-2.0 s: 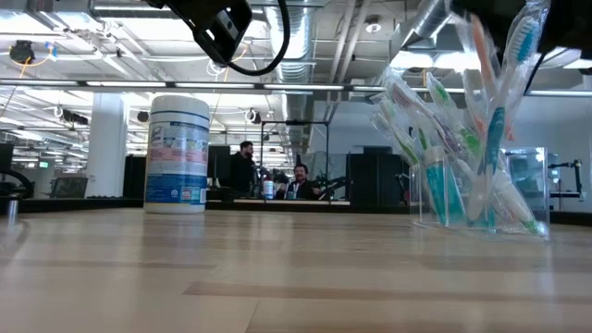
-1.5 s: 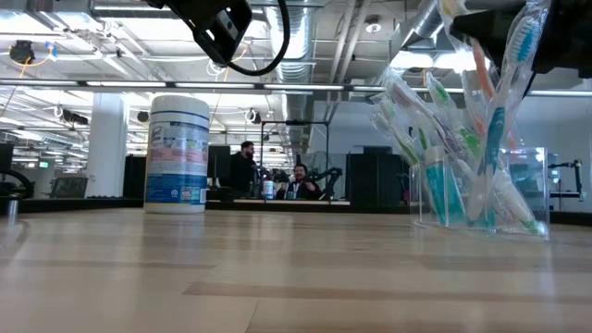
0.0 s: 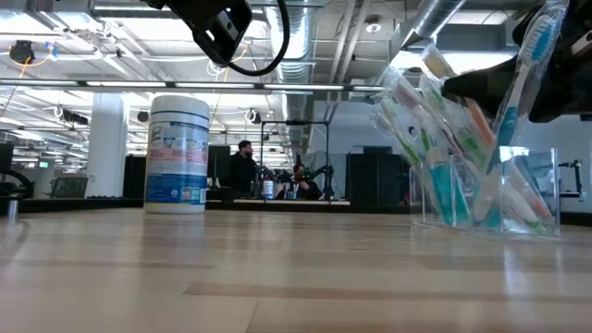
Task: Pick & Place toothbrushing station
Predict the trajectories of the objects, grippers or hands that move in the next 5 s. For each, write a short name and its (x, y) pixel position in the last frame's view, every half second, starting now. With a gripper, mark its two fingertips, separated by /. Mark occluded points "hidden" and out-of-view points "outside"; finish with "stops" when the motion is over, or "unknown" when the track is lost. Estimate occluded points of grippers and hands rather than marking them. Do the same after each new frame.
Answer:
robot's left gripper: outside outside outside outside outside outside outside outside (309, 4)/outside outside (216, 8)/(214, 2)
robot's right gripper: (447, 88)/(444, 92) (448, 88)/(444, 94) (450, 84)/(442, 96) (451, 80)/(440, 95) (455, 52)/(441, 73) (458, 26)/(444, 50) (461, 3)/(447, 29) (442, 11)/(436, 29) (444, 9)/(439, 22) (450, 30)/(447, 39) (467, 31)/(464, 39)

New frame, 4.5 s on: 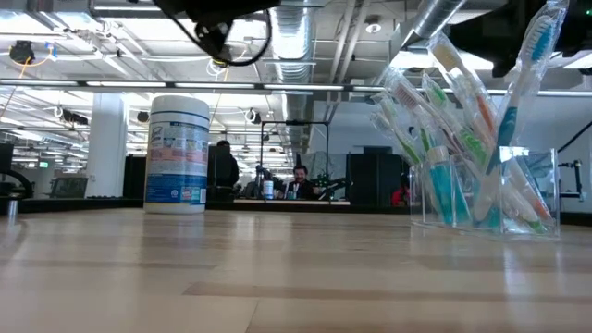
robot's left gripper: outside (216, 8)/(214, 2) (200, 29)/(199, 25) (185, 27)/(184, 23) (171, 43)/(170, 39) (162, 49)/(161, 48) (153, 60)/(153, 60) (154, 63)/(153, 63) (156, 74)/(156, 74) (159, 99)/(159, 98) (160, 109)/(159, 108)
robot's right gripper: (450, 30)/(447, 39) (467, 31)/(464, 39) (471, 46)/(469, 53) (470, 55)/(468, 61) (470, 59)/(468, 66) (461, 55)/(462, 60) (456, 88)/(456, 93) (456, 90)/(456, 94) (456, 92)/(455, 97) (454, 98)/(454, 103) (454, 99)/(454, 103)

